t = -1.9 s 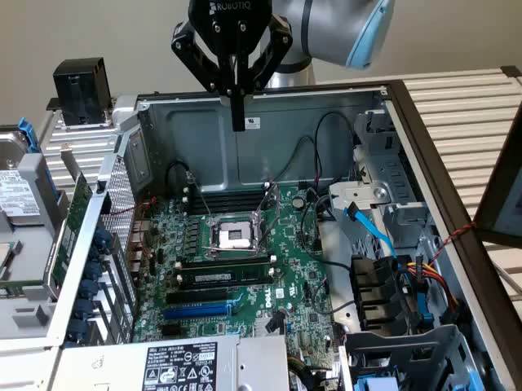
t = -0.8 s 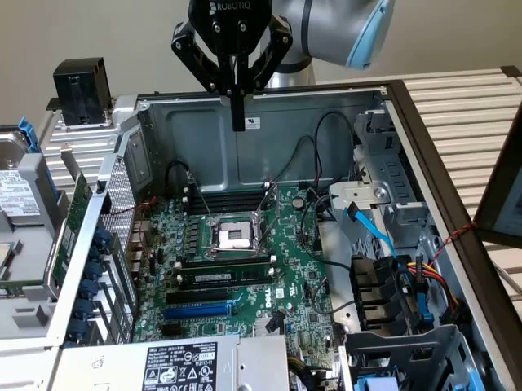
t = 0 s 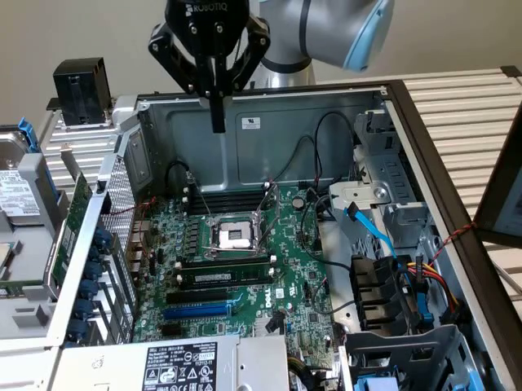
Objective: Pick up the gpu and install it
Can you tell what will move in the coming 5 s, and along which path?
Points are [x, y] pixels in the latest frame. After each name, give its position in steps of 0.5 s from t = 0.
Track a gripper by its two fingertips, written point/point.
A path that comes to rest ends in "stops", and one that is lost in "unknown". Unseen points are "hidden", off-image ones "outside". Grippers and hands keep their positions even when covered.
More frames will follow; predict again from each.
black two-finger gripper: [216, 132]/[223, 132] [197, 134]/[203, 134] [178, 136]/[184, 136] [158, 138]/[165, 138] [139, 143]/[146, 143] [116, 146]/[123, 146] [94, 150]/[101, 149] [76, 153]/[82, 153] [59, 156]/[66, 155] [43, 159]/[50, 157] [27, 161]/[34, 160]

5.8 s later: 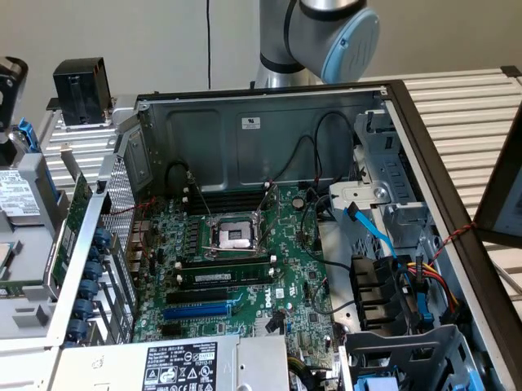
black two-finger gripper: [2, 165]/[9, 164] [2, 165]/[9, 163] [3, 164]/[10, 163] [3, 164]/[10, 162] [5, 163]/[13, 162] [4, 164]/[17, 161] [0, 166]/[20, 162] [0, 172]/[17, 167] [0, 177]/[19, 173] [1, 183]/[24, 179] [1, 188]/[29, 184]

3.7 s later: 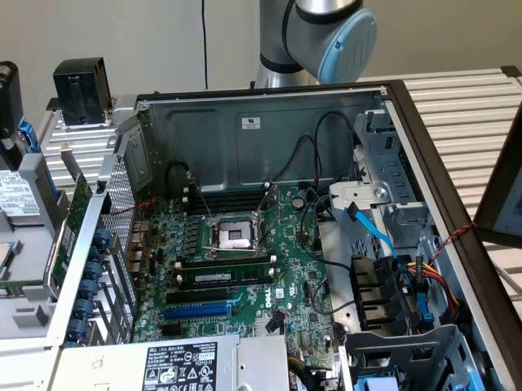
black two-finger gripper: [0, 174]/[16, 169] [1, 179]/[21, 175] [1, 185]/[26, 181] [2, 190]/[31, 187] [4, 198]/[36, 195] [7, 206]/[41, 202] [11, 213]/[45, 209] [15, 216]/[48, 212] [18, 222]/[51, 217] [22, 227]/[54, 222] [25, 230]/[57, 224]

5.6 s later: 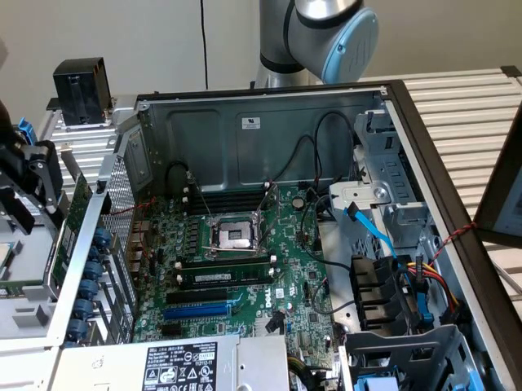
black two-finger gripper: [29, 233]/[60, 227] [31, 237]/[62, 232] [33, 242]/[63, 237] [36, 246]/[65, 241] [38, 251]/[67, 245] [42, 253]/[70, 247] [46, 256]/[72, 249] [49, 253]/[74, 246] stops

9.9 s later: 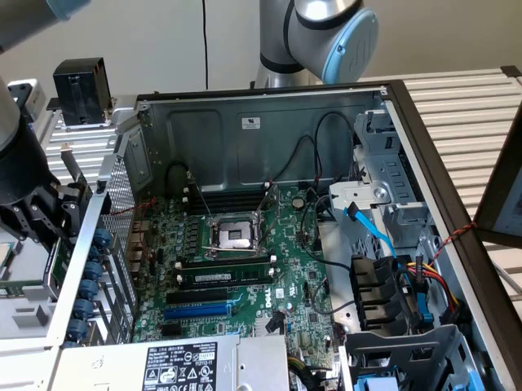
green graphics card: [67, 233] [67, 233] [67, 232] [67, 231] [67, 229] [66, 225] [64, 219] [61, 213] [58, 207] [56, 201] [52, 195]
black two-finger gripper: [58, 253]/[68, 253] [58, 254]/[68, 254] [58, 253]/[68, 253] [57, 251]/[68, 251] [57, 249]/[68, 249] [56, 245]/[67, 245] [54, 239]/[66, 239] [52, 233]/[64, 233] [50, 227]/[62, 228] [47, 221]/[59, 221] [43, 214]/[55, 215]

